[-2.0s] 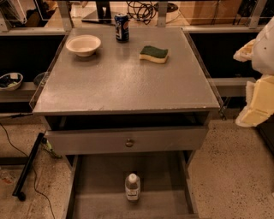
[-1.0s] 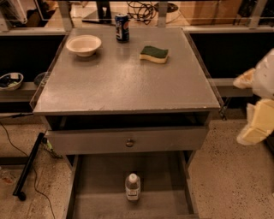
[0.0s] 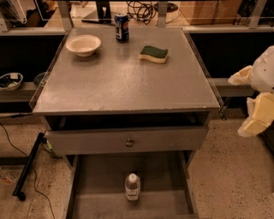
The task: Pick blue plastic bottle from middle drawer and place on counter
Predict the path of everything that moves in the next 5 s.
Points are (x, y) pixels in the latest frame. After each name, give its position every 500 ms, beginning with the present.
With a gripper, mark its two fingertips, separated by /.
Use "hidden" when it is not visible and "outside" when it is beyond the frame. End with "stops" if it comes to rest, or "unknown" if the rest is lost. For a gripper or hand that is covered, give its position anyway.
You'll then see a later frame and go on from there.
robot gripper with cream fingers: (229, 81)/(239, 133) (238, 92)/(252, 145) (246, 103)/(265, 157) (250, 113)/(272, 167) (244, 121)/(265, 173) (238, 129)/(258, 179) (228, 139)/(249, 187) (226, 142)/(244, 190) (220, 143)/(235, 190) (213, 146)/(226, 191) (208, 156)/(219, 198)

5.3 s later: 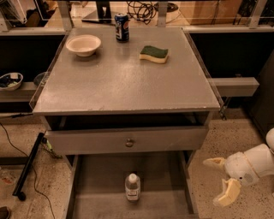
robot gripper with cream fingers: (204, 162)/(214, 202) (198, 161)/(209, 201) (184, 158)/(196, 198) (178, 160)/(191, 201) (173, 161)/(186, 203) (164, 164)/(176, 204) (158, 168)/(168, 207) (155, 168)/(163, 205) (152, 167)/(157, 204) (150, 167)/(153, 204) (145, 170)/(147, 206)

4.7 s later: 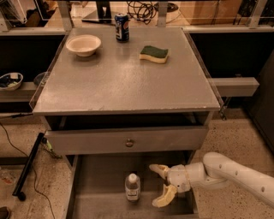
clear plastic bottle with white cap: (133, 187) (133, 187) (133, 187) (133, 187) (131, 188) (131, 189) (127, 192) (125, 194) (124, 195) stops
robot gripper with cream fingers: (149, 167)/(153, 204) (143, 171)/(144, 206) (140, 172)/(139, 207) (139, 171)/(136, 206) (132, 177)/(127, 212) (131, 177)/(126, 211) (127, 182)/(123, 205) (126, 184)/(123, 202) (125, 186)/(123, 201) stops

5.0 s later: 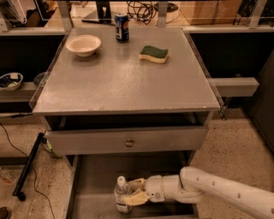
clear plastic bottle with white cap: (123, 195) (126, 188) (130, 181) (133, 175) (136, 169) (142, 161) (152, 152) (156, 151) (164, 147) (169, 142) (165, 137)
robot gripper with cream fingers: (125, 185)/(123, 200) (129, 178)/(127, 193) (132, 172)/(131, 186) (136, 165)/(135, 180) (140, 159)/(138, 175) (147, 151)/(145, 167) (158, 142)/(155, 159) (162, 141)/(159, 158) (171, 137)/(167, 155) (176, 132)/(173, 152) (173, 127)/(169, 146)

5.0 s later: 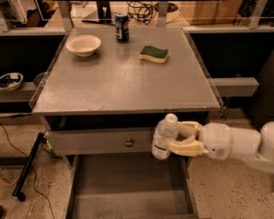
clear plastic bottle with white cap: (165, 137) (160, 122) (163, 112) (169, 106) (176, 99) (184, 74) (186, 59) (184, 59) (179, 61) (176, 62) (171, 65)
robot gripper with cream fingers: (173, 127)/(169, 146) (167, 111)/(164, 130) (170, 101)/(167, 121) (177, 94)/(173, 115) (184, 87)/(180, 109) (193, 63)/(188, 83) (195, 47)/(188, 64) (192, 49)/(186, 65) (188, 52)/(183, 65) (185, 54)/(181, 66) (180, 56)/(175, 68)

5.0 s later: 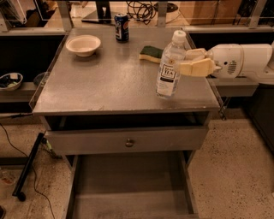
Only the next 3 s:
clear plastic bottle with white cap: (171, 65) (168, 67) (165, 70) (164, 73) stops
robot gripper with cream fingers: (180, 56)/(175, 68) (176, 58)/(172, 68) (173, 61)/(169, 71) (172, 63)/(167, 73) (172, 63)/(167, 73) (172, 61)/(169, 76) (173, 58)/(177, 83)

